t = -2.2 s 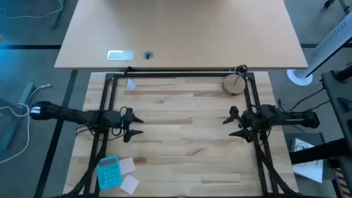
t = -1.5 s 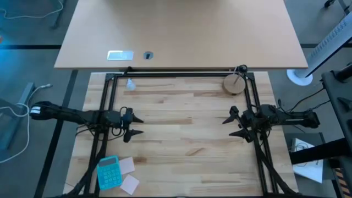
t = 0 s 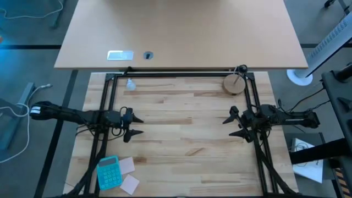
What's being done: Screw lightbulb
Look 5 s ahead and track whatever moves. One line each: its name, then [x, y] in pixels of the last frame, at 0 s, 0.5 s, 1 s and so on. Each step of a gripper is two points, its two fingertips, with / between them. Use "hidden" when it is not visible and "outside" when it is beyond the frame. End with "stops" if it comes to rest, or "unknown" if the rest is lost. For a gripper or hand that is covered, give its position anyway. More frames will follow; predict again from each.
robot's left gripper: [143, 122]/[143, 132] [143, 122]/[143, 132] [143, 122]/[143, 132] [144, 123]/[143, 133] [144, 122]/[144, 131] [143, 117]/[144, 126] [146, 112]/[147, 122] [139, 100]/[137, 110] [147, 105]/[147, 114] [150, 108]/[148, 117] [148, 101]/[149, 109]
robot's right gripper: [228, 134]/[222, 124] [226, 113]/[224, 104] [221, 100]/[222, 93] [204, 101]/[207, 92] [192, 101]/[196, 92] [184, 109]/[185, 101] [207, 105]/[211, 94] [231, 74]/[243, 74] [237, 68]/[248, 70] [236, 66]/[247, 70] [238, 66]/[249, 73]

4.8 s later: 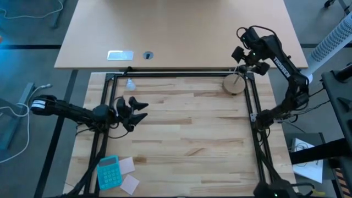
lamp with round wooden base and black socket: [235, 81] [235, 81] [235, 81] [235, 81] [233, 83] [223, 90] [213, 97] [203, 104] [197, 112] [200, 115] [200, 115]
robot's left gripper: [149, 105]/[148, 114] [148, 101]/[149, 109] [149, 102]/[150, 110] [149, 102]/[150, 110] [149, 101]/[149, 110] [149, 101]/[150, 110] [149, 101]/[150, 110] [151, 102]/[152, 111] [152, 103]/[153, 112] [160, 106]/[162, 116] [150, 81]/[157, 86]
robot's right gripper: [238, 64]/[249, 71] [235, 67]/[246, 74] [236, 67]/[246, 74] [238, 69]/[246, 74] [235, 70]/[244, 74] [224, 78]/[234, 80] [214, 90]/[223, 91] [205, 101]/[214, 101] [201, 107]/[211, 106] [200, 107]/[211, 104] [201, 88]/[214, 87]

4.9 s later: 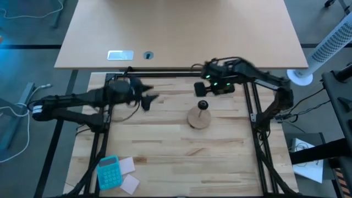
white light bulb: hidden [131, 85] [131, 85] [131, 85] [131, 85] [131, 84] [133, 83] [134, 83] [134, 83] [141, 84] [156, 89]
robot's left gripper: [154, 87]/[159, 94] [133, 74]/[143, 74] [130, 81]/[140, 80] [126, 81]/[137, 80] [124, 85]/[135, 82] [127, 89]/[137, 86] [130, 86]/[139, 84] [131, 87]/[140, 85] [132, 86]/[140, 85] [136, 84]/[144, 83] [162, 86]/[169, 89]
robot's right gripper: [200, 94]/[213, 92] [210, 80]/[221, 75] [220, 92]/[230, 84] [219, 93]/[231, 87] [213, 97]/[225, 92] [213, 97]/[225, 93] [213, 96]/[225, 94] [213, 96]/[225, 94] [213, 96]/[225, 94] [215, 95]/[227, 91] [220, 90]/[231, 85]

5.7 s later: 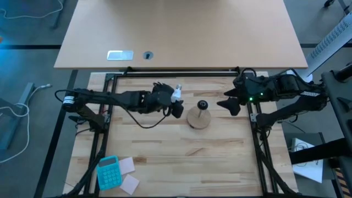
white light bulb: [176, 95] [175, 111] [174, 126] [173, 132] [173, 133] [173, 133] [173, 133] [174, 130] [193, 105] [207, 87] [208, 92]
robot's left gripper: [175, 95]/[183, 101] [177, 123]/[180, 130] [171, 135]/[175, 140] [171, 136]/[175, 140] [171, 136]/[174, 141] [171, 136]/[174, 141] [172, 135]/[175, 141] [174, 124]/[177, 131] [163, 71]/[165, 81] [182, 74]/[185, 87] [185, 73]/[189, 86]
robot's right gripper: [217, 105]/[223, 95] [202, 124]/[201, 107] [183, 141]/[178, 127] [180, 135]/[178, 121] [179, 133]/[178, 125] [179, 131]/[178, 126] [179, 131]/[178, 127] [182, 129]/[182, 125] [196, 110]/[198, 106] [206, 97]/[208, 94] [210, 101]/[211, 99]

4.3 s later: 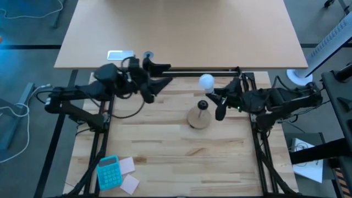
white light bulb: [207, 84] [207, 91] [209, 92] [208, 94] [207, 96] [205, 97] stops
robot's left gripper: [172, 67]/[174, 79] [187, 76]/[189, 89] [193, 80]/[198, 92] [192, 83]/[194, 96] [185, 92]/[186, 104] [194, 94]/[195, 106] [195, 92]/[197, 105] [200, 93]/[202, 105] [202, 92]/[204, 104] stops
robot's right gripper: [206, 95]/[208, 92] [208, 101]/[209, 98] [209, 102]/[211, 99] [209, 103]/[211, 100] [207, 103]/[207, 99] [204, 103]/[204, 99] [203, 101]/[203, 98] [202, 102]/[202, 99] stops

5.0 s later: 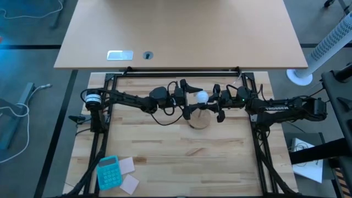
robot's right gripper: [201, 104]/[201, 101] [201, 104]/[201, 101] [201, 105]/[201, 101] [201, 105]/[201, 101] [201, 105]/[201, 101] [201, 105]/[201, 101] [205, 109]/[203, 99] [208, 110]/[207, 98] stops

